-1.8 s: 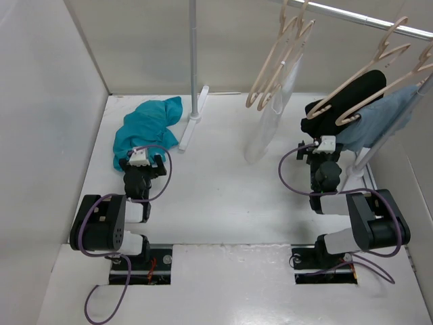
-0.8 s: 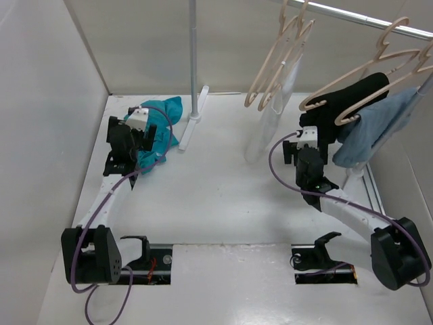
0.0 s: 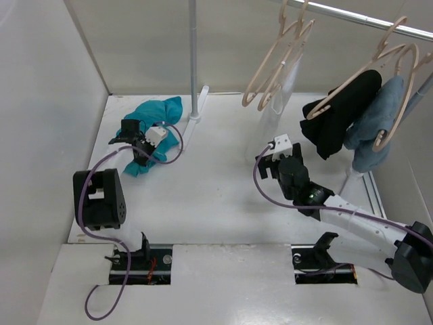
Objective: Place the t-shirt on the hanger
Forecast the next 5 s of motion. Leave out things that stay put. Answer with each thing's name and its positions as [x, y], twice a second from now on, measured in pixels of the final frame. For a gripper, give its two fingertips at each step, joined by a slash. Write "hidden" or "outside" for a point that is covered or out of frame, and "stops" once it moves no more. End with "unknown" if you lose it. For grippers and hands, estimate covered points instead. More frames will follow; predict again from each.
teal t-shirt: [149, 131] [157, 144] [187, 190] [191, 193] [191, 194] [210, 193] [221, 192] stops
beige plastic hanger: [271, 58] [272, 56] [270, 57] [272, 55] [269, 56] [269, 56] [270, 56] [270, 56] [273, 55] [279, 56] [283, 58]
robot's left gripper: [146, 160]/[148, 161] [177, 162]/[178, 164] [202, 185]/[202, 200] [138, 165]/[154, 174] [136, 176]/[152, 185] [148, 168]/[163, 178] [158, 139]/[173, 152] [183, 56]/[204, 81] [236, 52]/[256, 71] [238, 34]/[261, 52] [263, 43]/[288, 64]
robot's right gripper: [263, 159]/[287, 151] [233, 169]/[253, 154] [227, 177]/[245, 165] [210, 180]/[224, 168] [202, 168]/[203, 166] [243, 173]/[243, 173] [240, 185]/[259, 178] [241, 186]/[259, 179] [245, 196]/[264, 189] [248, 202]/[267, 197] [246, 207]/[264, 201]

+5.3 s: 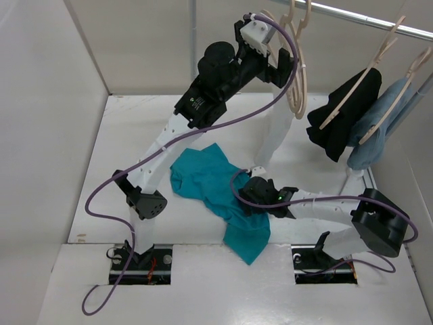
beige plastic hanger: [284, 58] [282, 58] [279, 56] [275, 55] [271, 54] [265, 50] [257, 48] [243, 49] [222, 68] [199, 110] [191, 141]
robot's left gripper: [268, 39]/[297, 58] [272, 54]/[299, 71] [265, 53]/[293, 67] [267, 55]/[286, 64] [257, 55]/[276, 63] [250, 54]/[252, 55] [253, 53]/[255, 54] [233, 44]/[236, 45] [211, 71]/[214, 72] [182, 134]/[184, 135] [180, 152]/[182, 153]
robot's right gripper: [246, 208]/[264, 202] [246, 208]/[264, 203] [245, 208]/[264, 203] [246, 208]/[264, 203] [245, 208]/[264, 203] [245, 208]/[264, 203] [245, 209]/[264, 204] [240, 206]/[260, 197] [240, 196]/[262, 185] [230, 180]/[253, 171] [192, 159]/[214, 159]

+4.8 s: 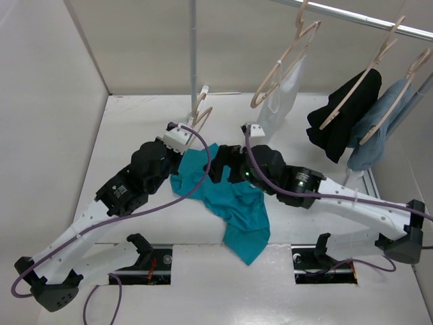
teal t-shirt: [221, 192] [221, 192] [221, 192] [221, 192] [221, 192] [221, 192] [221, 192] [221, 192] [221, 192] [213, 191] [208, 191]
beige plastic hanger: [191, 135] [192, 154] [194, 159] [194, 151] [192, 150] [193, 171] [202, 183] [243, 190] [265, 203] [272, 212] [263, 207]
robot's left gripper: [178, 147]/[180, 149] [182, 161]/[184, 163] [185, 163]/[187, 165] [185, 168]/[187, 170] [185, 170]/[189, 174] [194, 178]/[201, 191] [180, 159]/[194, 179] [196, 163]/[205, 177] [208, 187]/[209, 204] [193, 191]/[193, 193] [204, 165]/[207, 178]
robot's right gripper: [205, 166]/[227, 162] [187, 150]/[207, 158] [181, 152]/[199, 161] [182, 158]/[192, 164] [183, 160]/[184, 162] [193, 181]/[194, 181] [204, 193]/[205, 193] [248, 199]/[249, 198] [269, 213]/[271, 213] [275, 217]/[276, 217] [264, 213]/[266, 213]

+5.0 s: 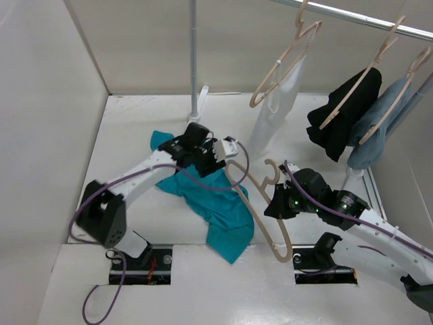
beige plastic hanger: [262, 207] [269, 207] [268, 208] [263, 211] [255, 210] [246, 206] [237, 196] [233, 191] [230, 190] [229, 190] [226, 188]
robot's left gripper: [211, 160]/[214, 171] [219, 175]/[222, 181] [214, 176]/[216, 180] [216, 174]/[216, 176] [216, 170]/[217, 171] [222, 163]/[223, 164] [222, 171]/[223, 172] [215, 181]/[216, 197] [217, 152]/[216, 177] [218, 166]/[215, 173] [211, 174]/[210, 177]
robot's right gripper: [264, 213]/[265, 212] [272, 214]/[273, 213] [270, 215]/[271, 214] [265, 218]/[266, 218] [258, 219]/[259, 219] [248, 215]/[248, 214] [238, 201]/[239, 201] [236, 191]/[237, 190] [233, 195]/[234, 194] [232, 195]/[233, 194] [226, 195]/[238, 184]

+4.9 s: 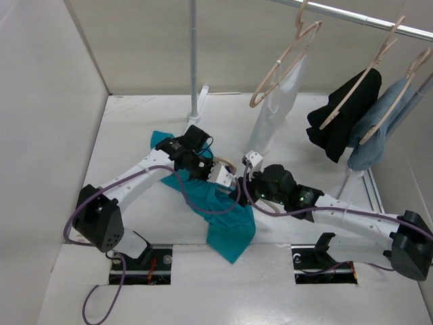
teal t-shirt: [208, 191] [208, 192] [208, 192] [208, 192] [208, 192] [210, 194] [213, 190] [217, 186] [220, 183] [223, 186] [225, 194]
beige plastic hanger: [228, 186] [218, 194] [212, 198] [212, 198] [214, 197] [214, 178] [217, 176] [220, 177] [225, 179] [230, 186] [232, 196]
robot's left gripper: [212, 176]/[211, 178] [200, 182]/[199, 185] [200, 184]/[198, 186] [200, 184]/[199, 186] [199, 184]/[198, 187] [193, 166]/[192, 169] [193, 158]/[192, 160] [193, 160]/[192, 162] [208, 175]/[207, 178] [217, 182]/[215, 184] [219, 189]/[217, 191]
robot's right gripper: [228, 195]/[236, 187] [235, 186]/[250, 177] [236, 206]/[243, 202] [237, 207]/[246, 205] [238, 201]/[238, 201] [260, 198]/[260, 198] [266, 198]/[266, 198] [265, 191]/[265, 191] [243, 188]/[243, 188] [245, 191]/[253, 182] [235, 193]/[241, 183]

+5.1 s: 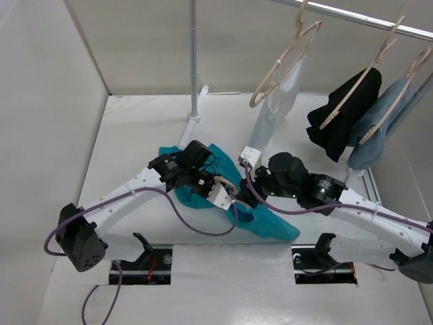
teal t-shirt: [225, 194] [228, 194] [229, 194] [233, 194] [229, 184] [209, 167] [198, 159] [196, 152] [196, 150] [199, 154] [199, 152]
beige plastic hanger: [232, 196] [233, 192] [235, 190] [242, 183] [237, 167] [207, 141] [194, 131] [194, 125] [195, 124] [198, 126] [197, 121]
robot's left gripper: [218, 188]/[217, 191] [221, 185]/[220, 188] [220, 183]/[219, 186] [213, 162]/[211, 172] [194, 126]/[208, 157] [184, 141]/[201, 163] [184, 152]/[201, 178] [173, 151]/[193, 172] [187, 156]/[189, 158] [182, 154]/[185, 155] [180, 149]/[183, 150]
robot's right gripper: [235, 196]/[241, 185] [233, 204]/[238, 193] [235, 199]/[236, 198] [247, 199]/[248, 198] [237, 173]/[238, 172] [203, 147]/[204, 147] [188, 130]/[190, 130] [185, 123]/[187, 124] [190, 118]/[192, 119] [180, 120]/[191, 122] [171, 122]/[197, 120]

